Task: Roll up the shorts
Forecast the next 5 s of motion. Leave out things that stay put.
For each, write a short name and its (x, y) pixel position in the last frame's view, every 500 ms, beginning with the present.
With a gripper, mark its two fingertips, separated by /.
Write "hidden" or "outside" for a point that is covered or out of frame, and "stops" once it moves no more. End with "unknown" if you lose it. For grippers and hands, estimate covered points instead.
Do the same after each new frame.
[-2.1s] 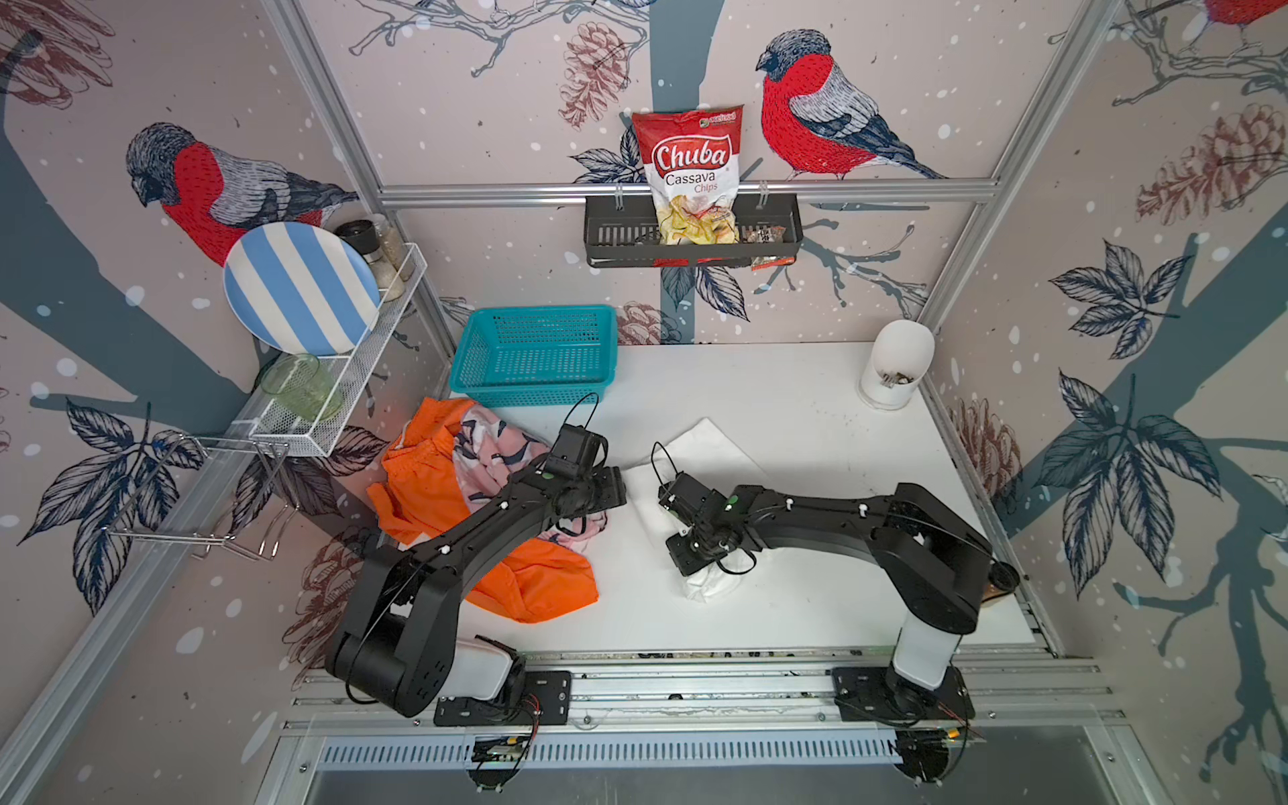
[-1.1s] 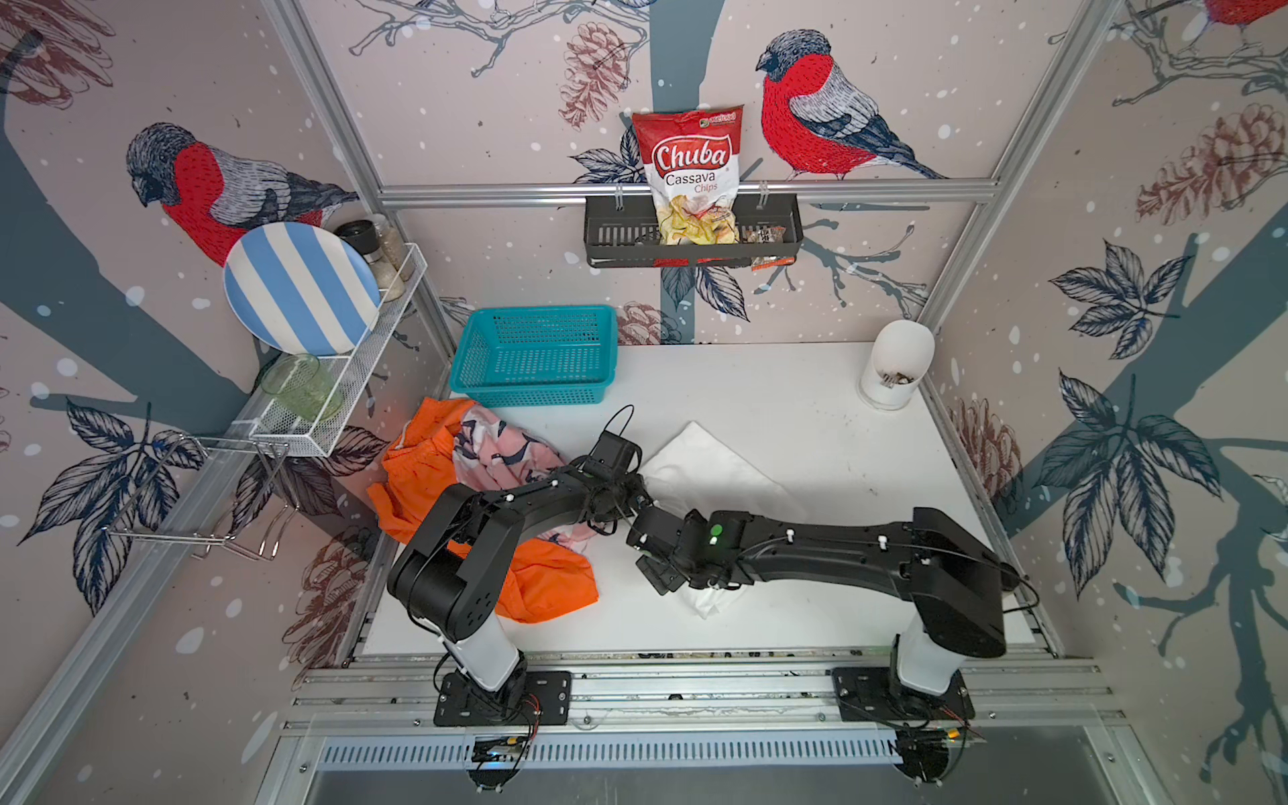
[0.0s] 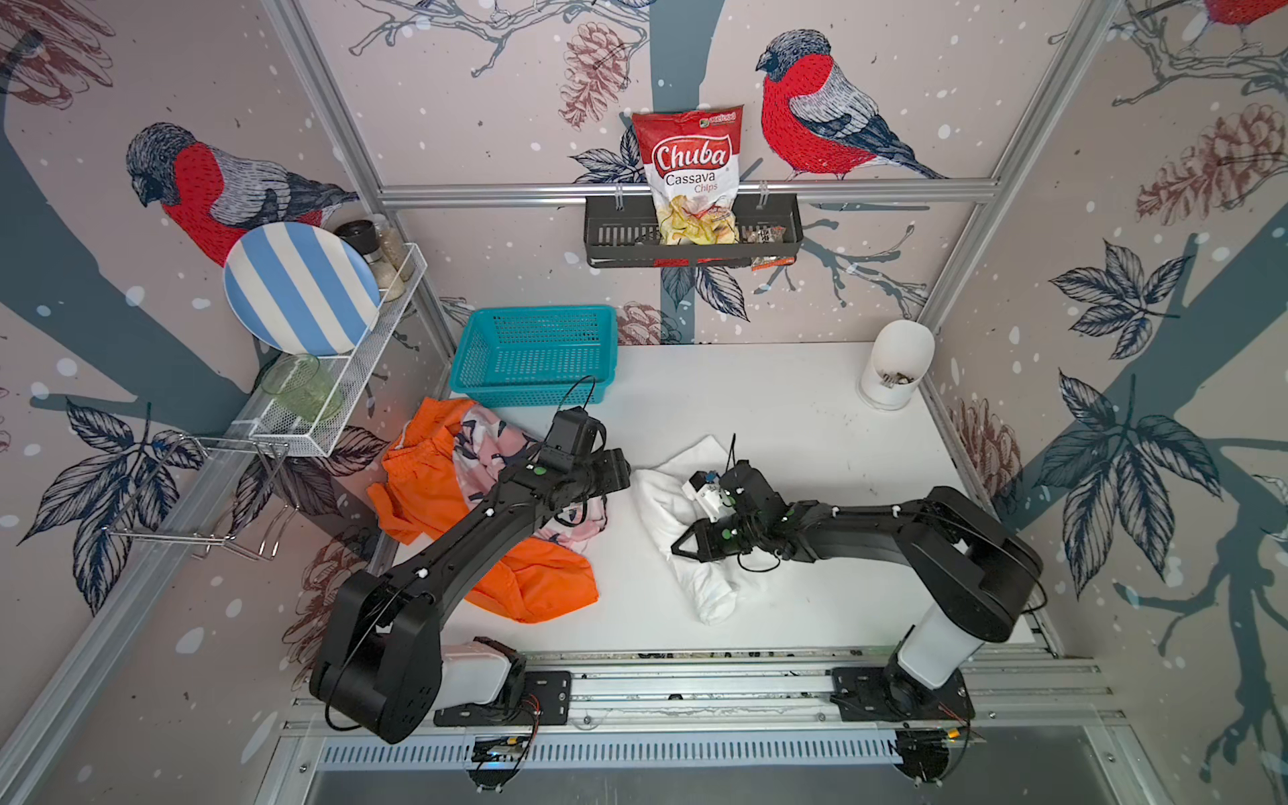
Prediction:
white shorts: (696, 519) (704, 521) (717, 516) (720, 509) (711, 511) (681, 518) (687, 519) (692, 517) (694, 508) (694, 511) (667, 518)
robot's left gripper: (598, 478)/(629, 469) (650, 486)/(671, 482) (666, 483)/(677, 482) (666, 482)/(677, 481) (628, 485)/(650, 482) (597, 469)/(631, 464) (628, 490)/(647, 487) (633, 482)/(645, 481) (635, 481)/(647, 480) (613, 481)/(637, 478) (591, 475)/(623, 471)
robot's right gripper: (673, 552)/(676, 551) (693, 548)/(695, 549) (674, 528)/(708, 518) (679, 572)/(717, 539) (696, 571)/(701, 567) (678, 569)/(681, 569) (680, 559)/(686, 561) (669, 530)/(704, 515) (670, 564)/(704, 532) (681, 560)/(687, 556) (661, 566)/(665, 567)

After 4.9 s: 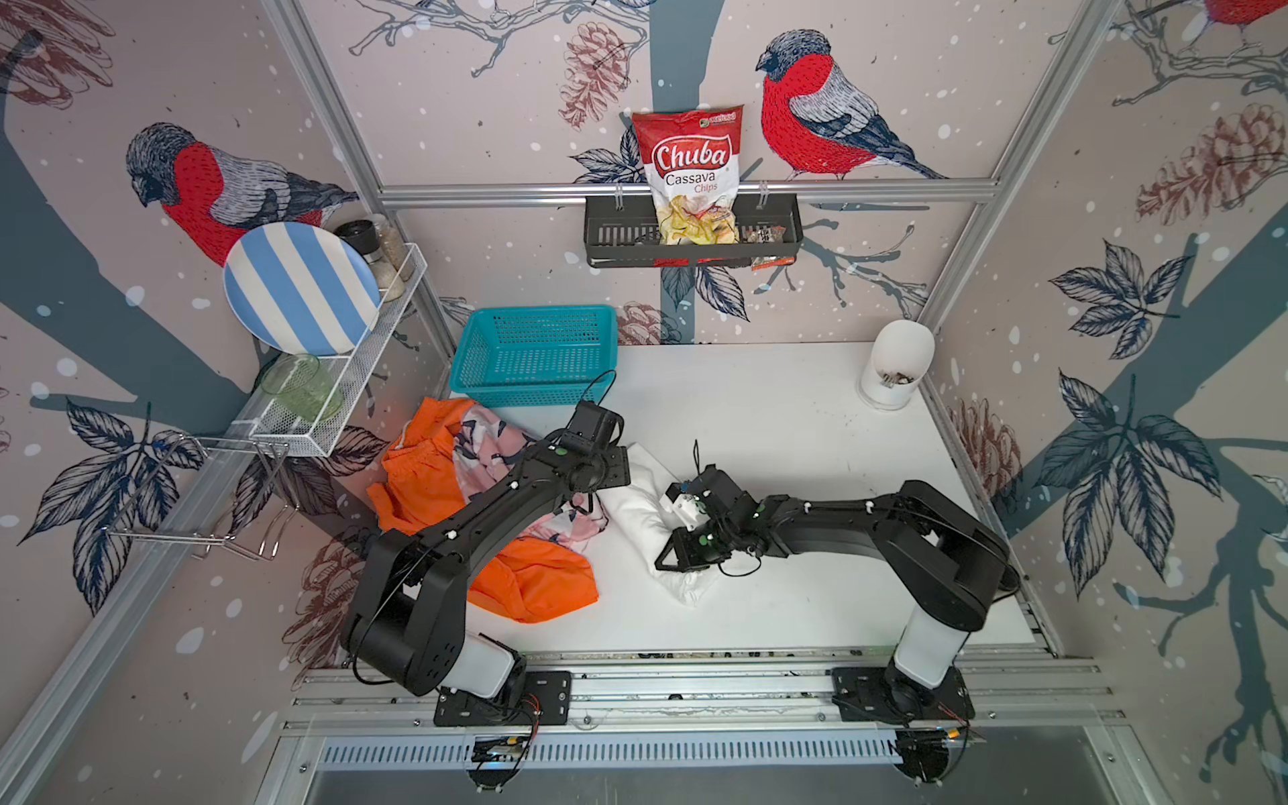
white shorts: (662, 519) (685, 514) (708, 508) (714, 528) (711, 525) (694, 535) (701, 534) (710, 526) (709, 522) (700, 526) (698, 524)
robot's left gripper: (590, 471)/(623, 467) (630, 482)/(654, 480) (649, 487)/(653, 486) (653, 483)/(656, 483) (654, 483)/(657, 483) (634, 473)/(659, 472) (653, 474)/(681, 473) (674, 484)/(677, 484) (673, 483)/(676, 483) (658, 482)/(671, 481) (632, 458)/(664, 456)
robot's right gripper: (657, 567)/(661, 567) (693, 566)/(695, 569) (705, 503)/(724, 509) (689, 534)/(729, 516) (689, 563)/(733, 538) (688, 578)/(692, 577) (704, 565)/(707, 567) (696, 533)/(726, 533) (677, 559)/(724, 535) (703, 560)/(708, 558) (702, 564)/(705, 564)

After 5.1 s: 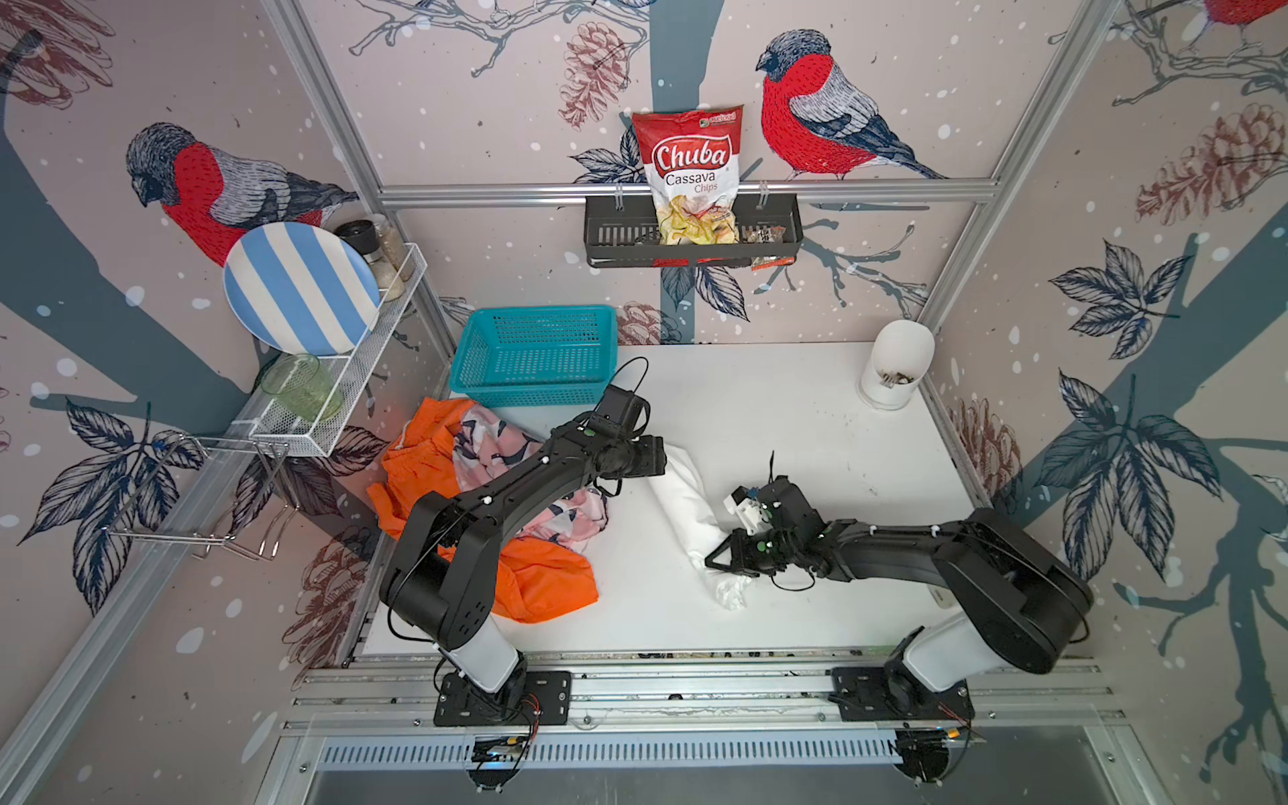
white shorts: (698, 523) (717, 519) (721, 520) (715, 502) (666, 405) (622, 374) (578, 343) (550, 330) (547, 344) stops
robot's left gripper: (633, 463)/(666, 460) (666, 496)/(698, 491) (697, 518)/(724, 510) (717, 513)/(718, 512) (647, 384)/(649, 383) (571, 301)/(572, 299) (544, 293)/(544, 291) (538, 330)/(539, 328) (538, 359)/(541, 338) (528, 347)/(531, 313) (542, 357)/(546, 328)
robot's right gripper: (708, 564)/(711, 565) (724, 560)/(727, 562) (726, 560)/(728, 561) (728, 556)/(733, 560) (762, 482)/(782, 494) (765, 494)/(789, 508) (768, 502)/(794, 517) (768, 499)/(794, 514) (770, 495)/(796, 509) stops

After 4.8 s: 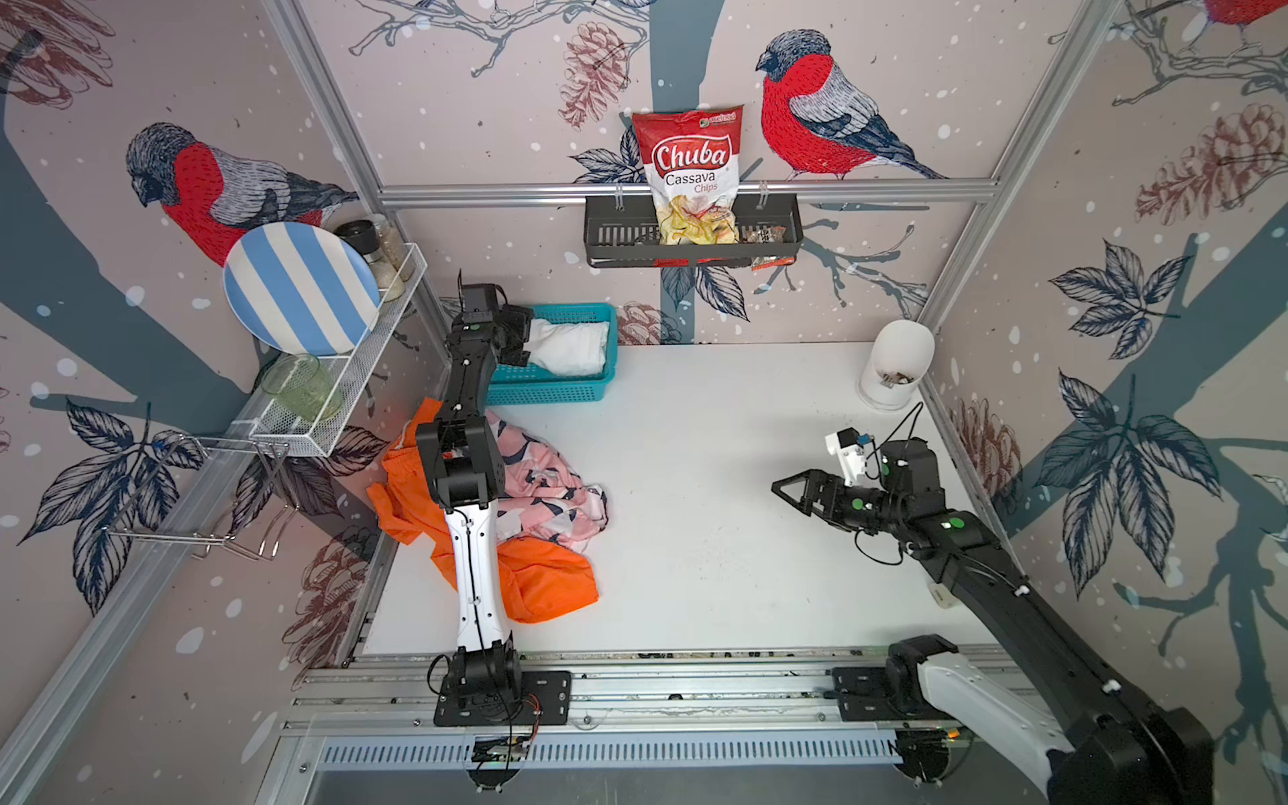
pink shark-print shorts: (529, 483) (529, 483) (529, 483) (529, 483) (529, 483) (530, 482) (595, 476) (686, 473) (740, 475) (732, 450) (689, 383)
robot's left gripper: (529, 349)/(532, 316) (557, 362)/(559, 335) (557, 358)/(566, 330) (540, 360)/(572, 333) (522, 499)/(555, 472) (522, 513)/(553, 483) (531, 539)/(561, 508) (538, 521)/(568, 494) (642, 491)/(676, 479) (696, 481)/(696, 481) (643, 283)/(643, 283)
robot's right gripper: (774, 487)/(800, 500) (773, 488)/(801, 502) (767, 477)/(795, 490) (669, 491)/(701, 489) (583, 540)/(616, 525) (568, 518)/(583, 511) (648, 462)/(649, 462) (776, 453)/(796, 457) (781, 473)/(819, 479) (826, 482)/(836, 488) (817, 365)/(818, 365)

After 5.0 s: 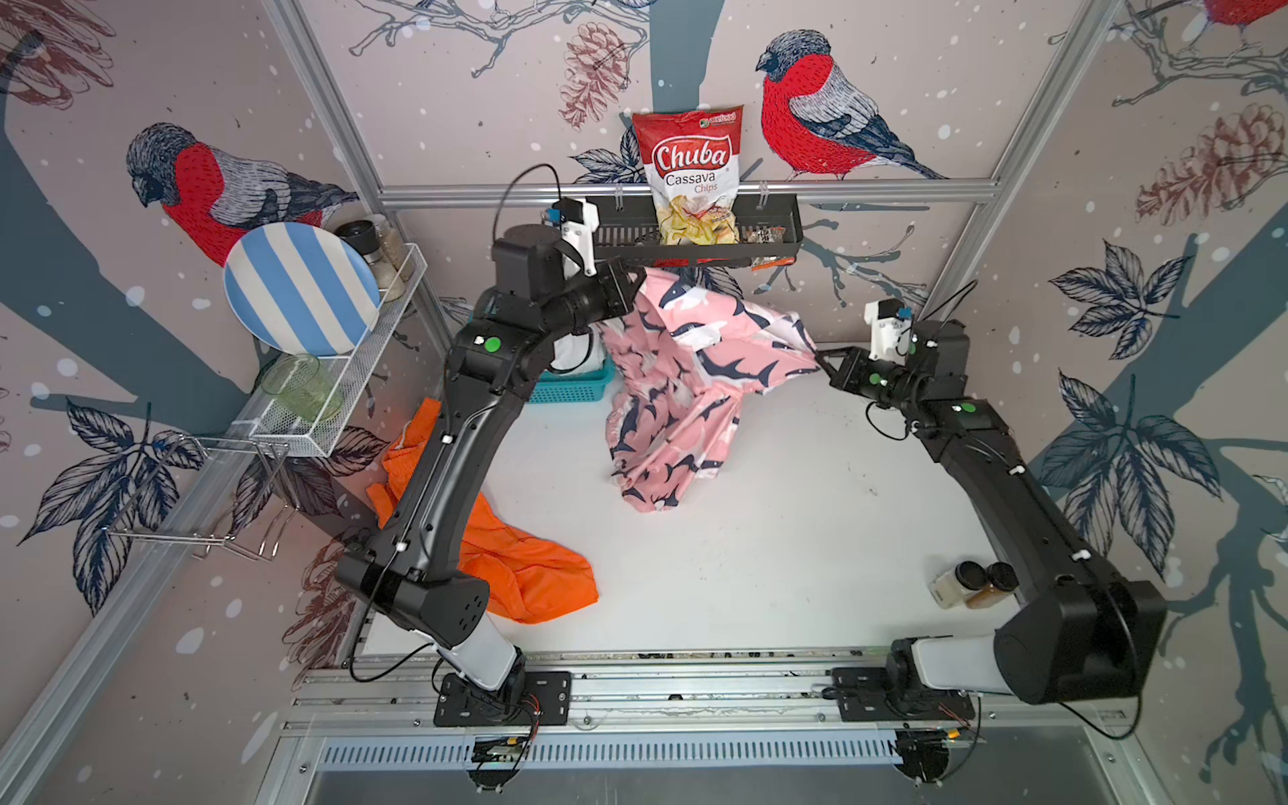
pink shark-print shorts: (686, 378) (726, 431) (762, 471) (771, 483) (747, 481) (704, 480) (682, 480) (677, 467) (664, 463) (662, 463) (658, 453)
robot's left gripper: (641, 272)/(641, 272) (748, 444)/(748, 444) (687, 443)/(718, 442) (652, 480)/(674, 474) (665, 466)/(666, 466) (605, 456)/(606, 455) (581, 492)/(582, 492) (576, 486)/(577, 486) (561, 500)/(561, 500) (560, 498)/(561, 497) (549, 445)/(549, 444)
robot's right gripper: (818, 357)/(819, 357) (845, 374)/(846, 374) (857, 416)/(886, 429) (826, 462)/(855, 472) (816, 472)/(844, 481) (745, 531)/(774, 533) (781, 489)/(810, 496) (797, 490)/(799, 491) (787, 463)/(810, 470) (775, 501)/(801, 509) (799, 427)/(801, 427)

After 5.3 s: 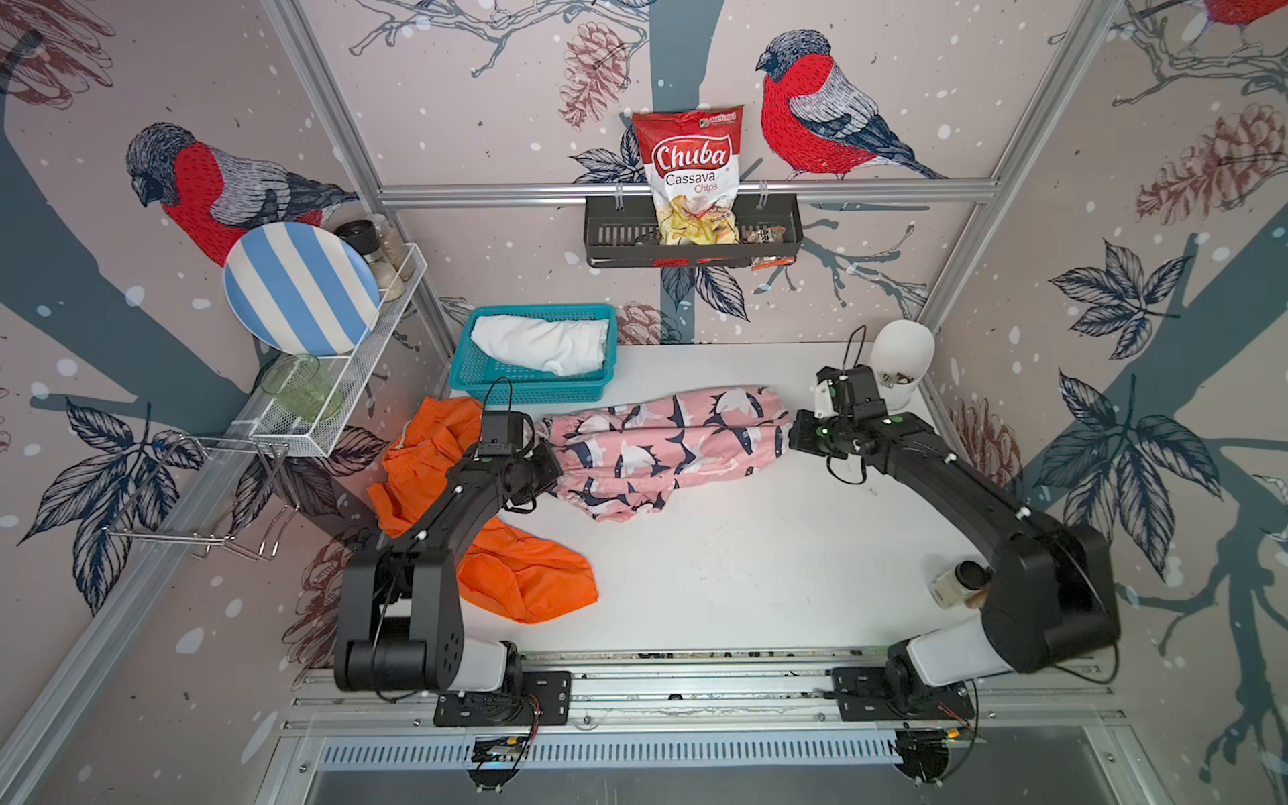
pink shark-print shorts: (656, 447) (662, 447) (662, 447) (662, 447) (660, 446) (656, 445) (663, 452) (678, 464) (693, 477) (687, 485) (676, 492)
robot's left gripper: (555, 472)/(555, 472) (557, 480)/(558, 479) (558, 475)/(559, 475) (557, 475)/(558, 475) (557, 474)/(557, 473) (557, 473)/(558, 472) (546, 424)/(547, 423) (482, 307)/(483, 307) (507, 273)/(508, 273) (582, 418)/(583, 417) (575, 408)/(576, 407)
robot's right gripper: (789, 434)/(791, 434) (776, 451)/(800, 456) (776, 481)/(803, 495) (762, 470)/(773, 495) (776, 447)/(776, 464) (778, 443)/(778, 445) (800, 394)/(800, 394) (1020, 294)/(1020, 294) (1014, 201)/(1015, 201) (844, 350)/(845, 350) (837, 361)/(838, 361)

